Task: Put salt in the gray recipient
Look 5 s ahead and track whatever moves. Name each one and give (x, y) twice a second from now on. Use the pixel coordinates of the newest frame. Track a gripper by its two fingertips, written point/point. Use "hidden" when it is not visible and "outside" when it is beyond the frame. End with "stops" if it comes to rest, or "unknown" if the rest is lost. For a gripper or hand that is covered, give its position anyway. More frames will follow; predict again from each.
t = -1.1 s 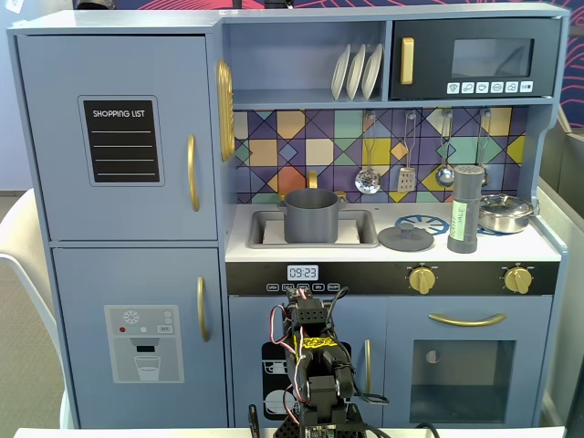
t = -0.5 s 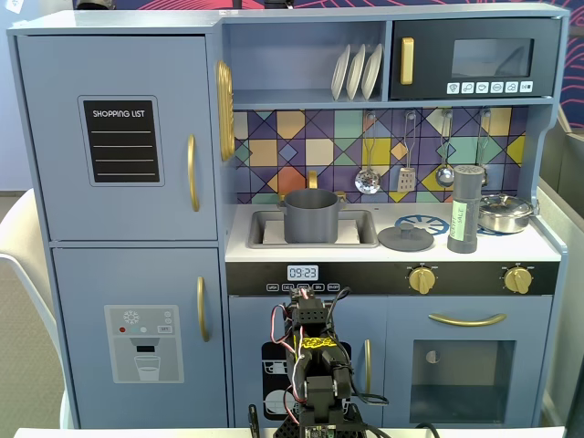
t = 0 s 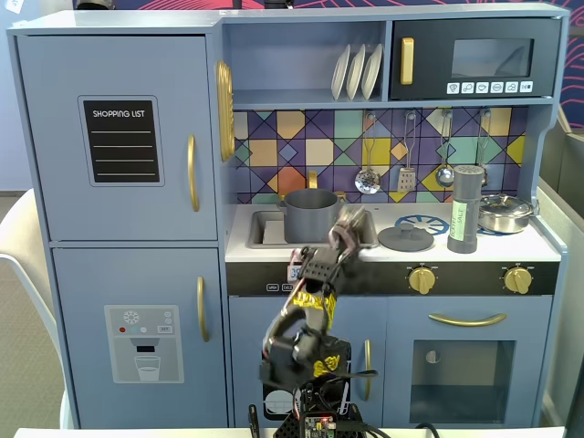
gray salt shaker with green label: (465, 209) (465, 209) (465, 209) (465, 209) (443, 196) (391, 164) (312, 141) (286, 145) (287, 143) (287, 141) (312, 136)
black robot gripper: (366, 262)/(373, 264) (433, 219)/(440, 219) (443, 211)/(466, 214) (451, 204)/(482, 208) (432, 188)/(464, 195) (381, 155)/(412, 173) (318, 157)/(324, 124) (276, 157)/(301, 135) (275, 154)/(302, 134) (275, 151)/(302, 133) (308, 149)/(317, 122)

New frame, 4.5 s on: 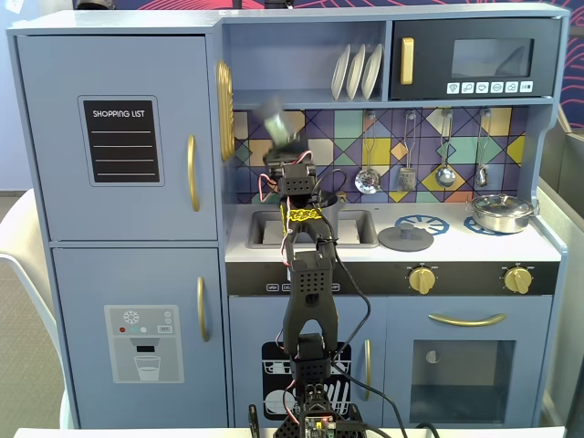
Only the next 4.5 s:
gray salt shaker with green label: (287, 141) (312, 136) (348, 140) (432, 181) (456, 199) (460, 203) (463, 207) stops
black robot gripper: (275, 151)/(302, 133) (308, 149)/(317, 122) (349, 153)/(349, 123) (422, 178)/(450, 174) (444, 191)/(478, 193) (417, 204)/(445, 206) (379, 218)/(401, 220) (342, 231)/(357, 234) (322, 279)/(332, 280) (309, 308)/(317, 308)

